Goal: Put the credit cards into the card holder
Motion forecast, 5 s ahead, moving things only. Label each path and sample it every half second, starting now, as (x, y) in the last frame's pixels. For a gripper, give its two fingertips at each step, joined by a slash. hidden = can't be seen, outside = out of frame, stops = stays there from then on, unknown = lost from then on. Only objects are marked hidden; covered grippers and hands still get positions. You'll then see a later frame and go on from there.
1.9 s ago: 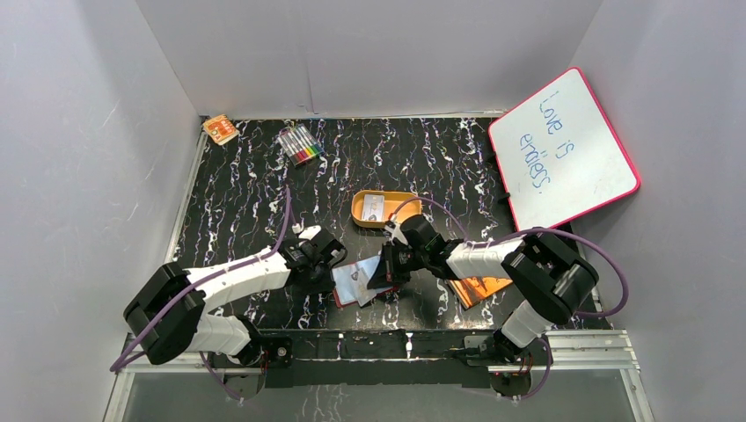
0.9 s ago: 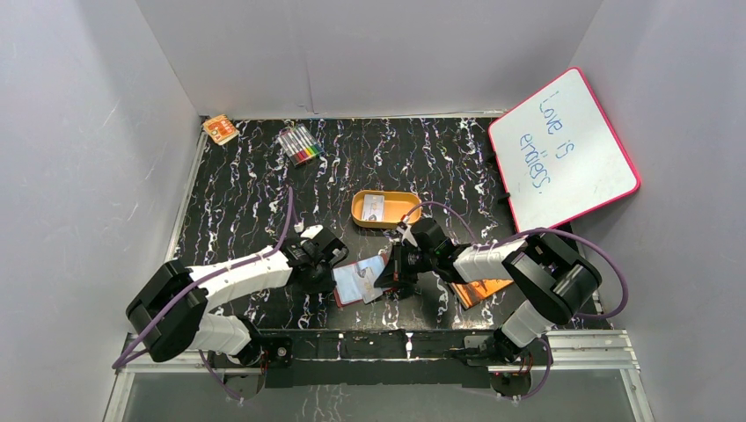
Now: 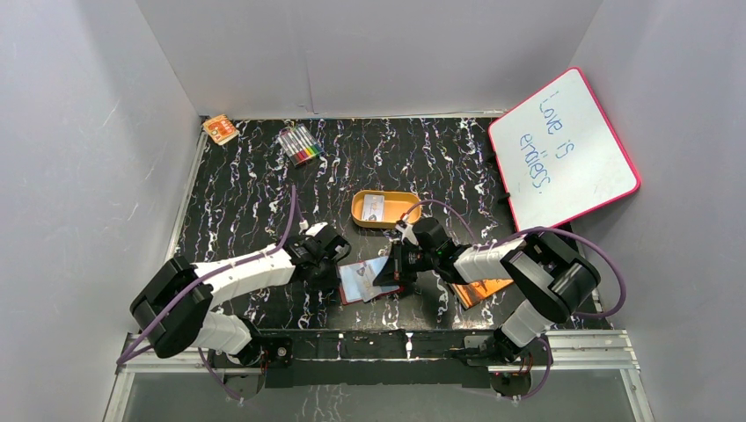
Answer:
robot's left gripper: (330, 287)/(337, 285) (331, 286)/(338, 285) (332, 286)/(338, 285) (332, 287)/(339, 285) (335, 286)/(341, 285) (335, 286)/(341, 285) (335, 286)/(341, 285) (335, 286)/(341, 285) (320, 280)/(333, 277) (310, 278)/(327, 273) (309, 281)/(325, 275)
robot's right gripper: (374, 282)/(374, 282) (376, 284)/(376, 284) (376, 280)/(376, 280) (374, 279)/(374, 279) (370, 278)/(370, 278) (365, 280)/(365, 280) (365, 283)/(367, 283) (365, 278)/(378, 281) (379, 214)/(394, 217) (378, 211)/(393, 216) (376, 211)/(388, 215)

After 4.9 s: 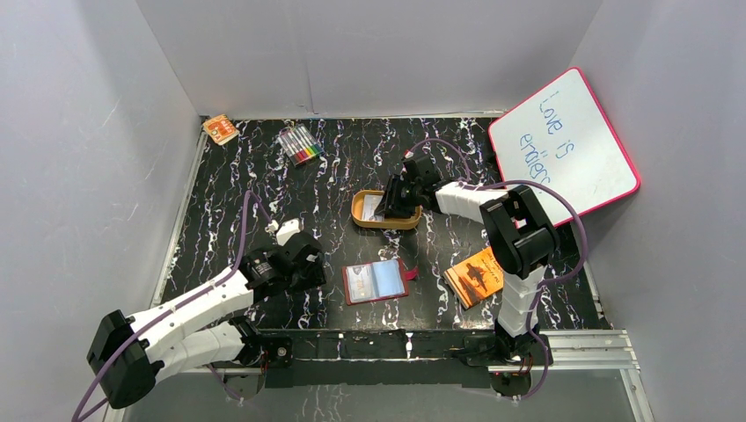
robot's left gripper: (309, 281)/(324, 276) (309, 282)/(325, 277) (311, 281)/(326, 276) (312, 281)/(327, 276) (313, 281)/(328, 277) (313, 283)/(328, 279) (313, 284)/(327, 280) (312, 284)/(327, 280) (313, 284)/(327, 280) (310, 281)/(325, 277) (321, 227)/(344, 219)
robot's right gripper: (377, 212)/(386, 215) (381, 212)/(387, 214) (384, 212)/(386, 213) (389, 212)/(389, 212) (385, 214)/(387, 215) (381, 215)/(388, 218) (384, 214)/(387, 216) (387, 214)/(390, 215) (388, 211)/(388, 211) (392, 206)/(392, 206) (393, 207)/(393, 207)

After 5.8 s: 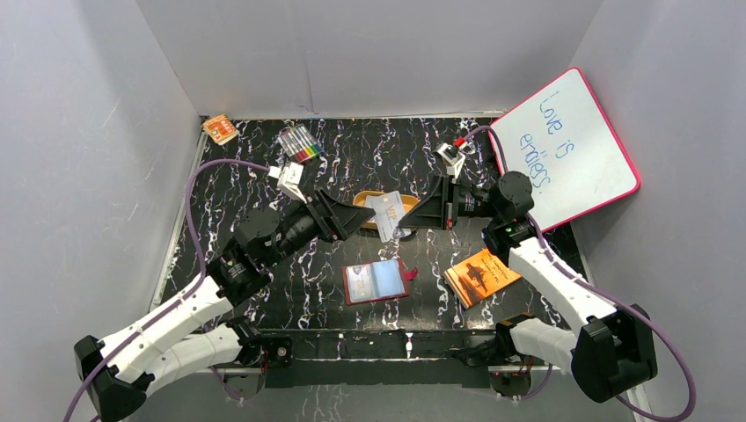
silver credit card: (392, 216) (394, 218) (396, 220) (397, 221) (394, 223) (391, 225) (391, 225) (414, 215) (421, 223) (420, 235) (417, 241)
silver credit card: (386, 217) (387, 220) (388, 223) (389, 224) (387, 225) (382, 227) (366, 226) (364, 205) (369, 203) stops
robot's left gripper: (358, 209)/(373, 209) (363, 211)/(375, 212) (363, 215)/(375, 215) (377, 216)/(388, 216) (381, 216)/(382, 216) (374, 224)/(375, 224) (354, 219)/(355, 218) (359, 192)/(360, 192) (364, 195)/(366, 195) (368, 202)/(369, 201) (353, 203)/(367, 196)
robot's right gripper: (398, 221)/(398, 221) (400, 224)/(400, 224) (401, 227)/(401, 227) (400, 229)/(400, 229) (396, 229)/(396, 229) (395, 233)/(395, 233) (397, 231)/(397, 231) (423, 218)/(423, 218) (427, 238)/(427, 238) stops

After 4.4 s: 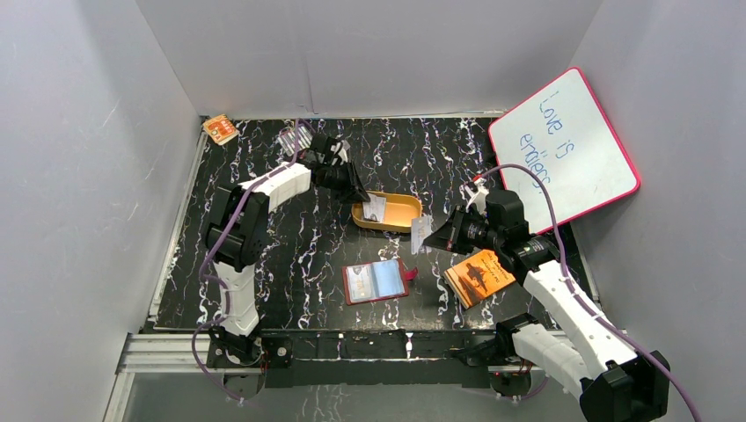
silver credit card: (421, 234) (419, 237) (410, 270) (421, 273) (423, 273) (420, 274) (408, 279) (405, 286) (405, 287) (402, 290) (397, 293)
robot's left gripper: (365, 201)/(369, 199) (348, 199)/(365, 191) (364, 251)/(386, 250) (370, 267)/(391, 268) (375, 272)/(392, 274) (376, 273)/(380, 274) (376, 274)/(378, 274) (376, 274)/(378, 274) (376, 274)/(377, 274) (375, 274)/(378, 274) (364, 274)/(378, 276)
robot's right gripper: (425, 241)/(425, 241) (422, 243)/(422, 243) (412, 274)/(412, 274) (424, 277)/(424, 277) (427, 279)/(427, 279) (425, 279)/(425, 279) (411, 284)/(411, 284) (409, 291)/(409, 291) (409, 291)/(409, 291) (405, 293)/(405, 293) (400, 294)/(400, 294)

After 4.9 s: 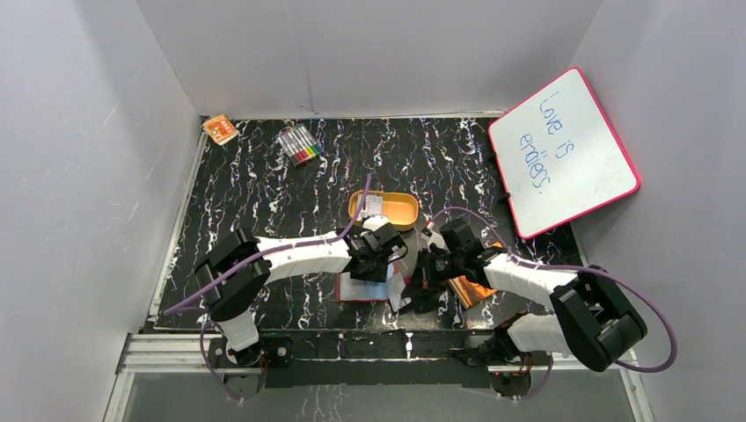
silver credit card: (397, 293) (392, 295) (380, 294) (377, 294) (375, 291) (373, 288) (370, 286) (366, 282) (367, 279) (369, 277) (371, 274)
robot's left gripper: (365, 275)/(378, 277) (366, 267)/(383, 269) (353, 264)/(374, 265) (349, 273)/(363, 274) (329, 280)/(337, 279) (321, 287)/(328, 287) (324, 287)/(330, 286) (327, 285)/(333, 284) (330, 283)/(335, 282) stops
robot's right gripper: (402, 295)/(402, 295) (396, 296)/(396, 296) (384, 296)/(384, 296) (382, 296)/(382, 296) (381, 293)/(381, 293) (377, 289)/(377, 289) (373, 287)/(373, 287) (368, 283)/(368, 283) (372, 282)/(372, 282) (374, 277)/(374, 277) (377, 275)/(377, 275)

